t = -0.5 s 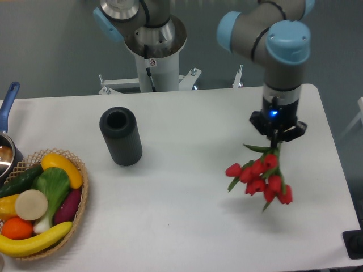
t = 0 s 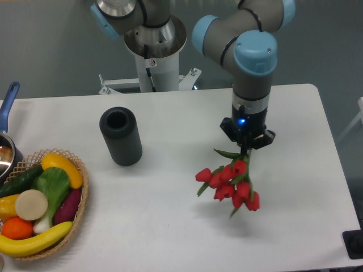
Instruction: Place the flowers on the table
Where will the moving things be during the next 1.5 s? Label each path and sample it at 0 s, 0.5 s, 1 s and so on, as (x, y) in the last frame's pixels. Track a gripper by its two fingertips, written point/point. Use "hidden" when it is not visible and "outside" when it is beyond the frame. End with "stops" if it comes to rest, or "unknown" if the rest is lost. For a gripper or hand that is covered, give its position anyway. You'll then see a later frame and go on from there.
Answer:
red tulip bouquet: (230, 180) (217, 182) (211, 180) (208, 187)
black robot gripper: (242, 148)/(249, 150) (229, 151)/(236, 153) (223, 153)/(230, 155) (213, 154)/(232, 163)

